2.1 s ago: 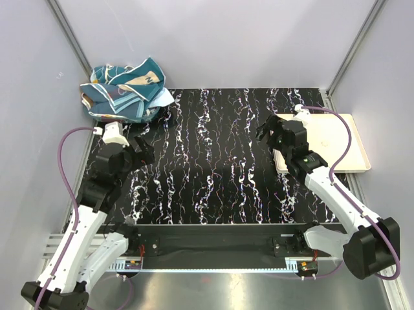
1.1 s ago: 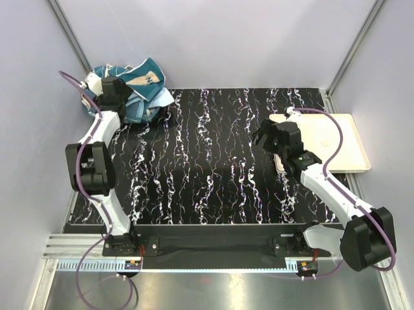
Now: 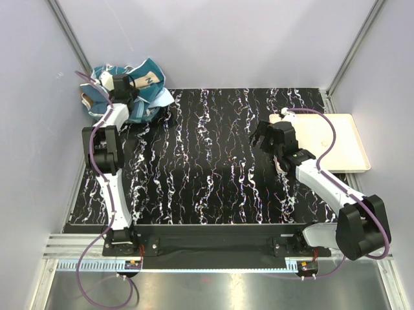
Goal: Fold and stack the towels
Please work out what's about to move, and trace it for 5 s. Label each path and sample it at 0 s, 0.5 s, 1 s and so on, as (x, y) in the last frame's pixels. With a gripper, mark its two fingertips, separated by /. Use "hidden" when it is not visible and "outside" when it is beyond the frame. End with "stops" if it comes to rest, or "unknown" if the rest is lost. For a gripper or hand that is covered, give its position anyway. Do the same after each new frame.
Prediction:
teal and beige Doraemon towel: (133, 79) (133, 79) (141, 80) (156, 79) (177, 128) (188, 160) (182, 161) (179, 161) (183, 154) (193, 134) (196, 121)
robot's left gripper: (131, 93)/(133, 90) (132, 87)/(132, 87) (144, 66)/(144, 66) (164, 46)/(164, 46) (182, 57)/(182, 57) (182, 157)/(182, 157) (152, 155)/(152, 155) (143, 159)/(143, 159) (147, 148)/(147, 148) (139, 107)/(139, 107) (136, 77)/(136, 77)
robot's right gripper: (252, 137)/(270, 143) (252, 137)/(270, 143) (252, 137)/(270, 143) (252, 136)/(271, 142) (255, 133)/(274, 138) (234, 167)/(248, 170) (213, 168)/(225, 169) (199, 169)/(207, 169) (209, 150)/(209, 150) (232, 94)/(232, 94) (270, 63)/(270, 63)

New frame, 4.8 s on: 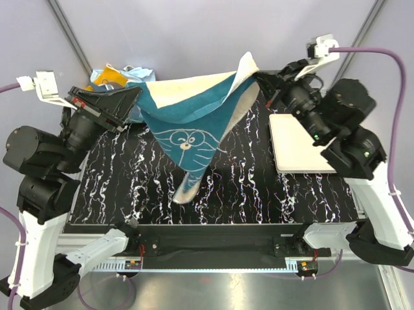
teal and beige Doraemon towel: (195, 119) (198, 127) (199, 132) (193, 132) (189, 142) (186, 148) stops
robot's left gripper: (139, 84)/(139, 84) (134, 70)/(134, 70) (165, 63)/(165, 63) (170, 69)/(170, 69) (166, 99)/(166, 99) (156, 109)/(156, 109) (147, 150)/(155, 141) (146, 156)/(155, 147) (149, 156)/(160, 145) (152, 150)/(158, 144) (154, 142)/(154, 142)
robot's right gripper: (256, 71)/(256, 71) (275, 57)/(275, 57) (251, 60)/(251, 60) (241, 71)/(241, 71) (232, 107)/(232, 107) (213, 133)/(213, 133) (207, 154)/(213, 154) (214, 143)/(219, 144) (218, 149)/(225, 151) (220, 151)/(220, 151) (220, 143)/(220, 143)

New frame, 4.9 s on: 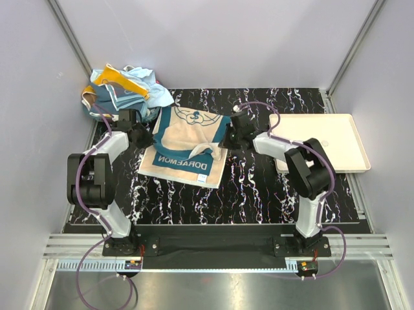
robot's left gripper: (154, 142)/(155, 142) (149, 147)/(154, 143) (147, 156)/(155, 148) (149, 155)/(158, 147) (151, 157)/(158, 151) (151, 158)/(158, 151) (151, 158)/(158, 151) (152, 158)/(159, 151) (152, 155)/(160, 148) (151, 156)/(160, 149) (155, 153)/(165, 147)
robot's right gripper: (220, 145)/(220, 145) (216, 150)/(216, 150) (221, 168)/(223, 168) (221, 164)/(225, 164) (216, 166)/(223, 169) (214, 166)/(221, 171) (215, 170)/(218, 174) (219, 170)/(219, 170) (223, 148)/(223, 148) (228, 138)/(228, 138) (228, 138)/(228, 138)

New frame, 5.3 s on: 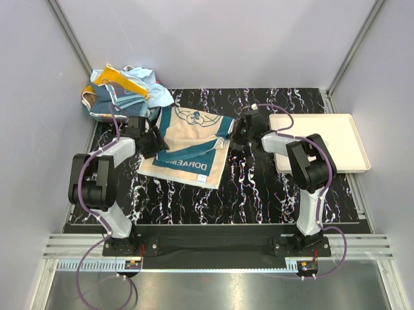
robot's left gripper: (158, 154)/(168, 148) (158, 157)/(168, 151) (159, 161)/(166, 157) (160, 163)/(164, 161) (158, 147)/(158, 147) (145, 132)/(145, 132) (139, 135)/(139, 135) (138, 142)/(138, 142) (137, 150)/(137, 150) (139, 158)/(139, 158) (139, 160)/(139, 160)
robot's right gripper: (228, 137)/(228, 137) (228, 137)/(228, 137) (228, 138)/(228, 138) (228, 140)/(228, 140) (229, 139)/(229, 139) (228, 134)/(228, 134) (220, 145)/(220, 145) (218, 161)/(218, 161) (217, 170)/(217, 170) (213, 176)/(216, 177) (215, 179)/(219, 181)

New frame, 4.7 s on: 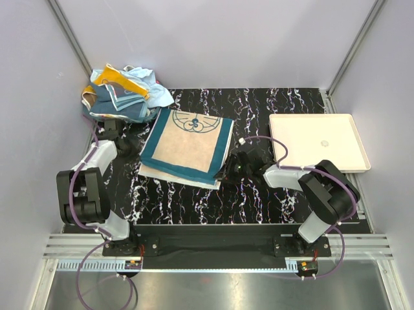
teal and beige Doraemon towel: (187, 149) (187, 149) (187, 149) (187, 149) (187, 149) (187, 149) (187, 151) (188, 154) (189, 158) stops
robot's left gripper: (139, 160)/(139, 160) (139, 160)/(139, 160) (139, 160)/(139, 160) (139, 160)/(139, 160) (139, 160)/(139, 160) (139, 160)/(139, 160) (137, 161)/(137, 161) (137, 162)/(137, 162) (142, 180)/(142, 180) (134, 157)/(134, 157) (140, 176)/(140, 176)
robot's right gripper: (215, 177)/(218, 179) (215, 178)/(219, 180) (214, 180)/(218, 181) (213, 180)/(217, 182) (215, 181)/(215, 181) (216, 175)/(216, 175) (219, 176)/(219, 176) (221, 175)/(221, 175) (224, 190)/(224, 190) (223, 169)/(223, 169) (226, 189)/(226, 189)

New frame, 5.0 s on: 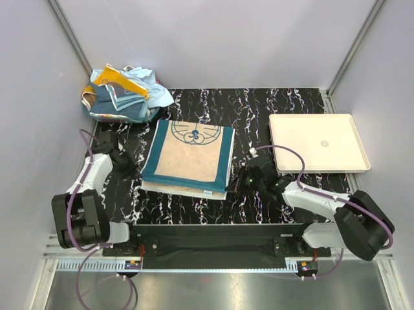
teal and beige Doraemon towel: (189, 160) (189, 160) (189, 160) (189, 160) (189, 160) (189, 160) (189, 160) (189, 160) (196, 160) (204, 158) (206, 157)
robot's left gripper: (140, 176)/(140, 176) (142, 184)/(142, 184) (129, 178)/(138, 171) (137, 139)/(146, 132) (146, 124)/(156, 120) (151, 127)/(162, 123) (157, 126)/(164, 124) (160, 127)/(163, 125) (165, 128)/(165, 128) (175, 135)/(177, 134) (164, 122)/(170, 118)
robot's right gripper: (226, 189)/(226, 189) (225, 197)/(225, 197) (227, 195)/(234, 197) (236, 138)/(243, 141) (233, 130)/(241, 133) (233, 132)/(239, 134) (234, 132)/(236, 133) (235, 133)/(235, 133) (242, 131)/(242, 131) (247, 125)/(247, 125) (247, 126)/(247, 126)

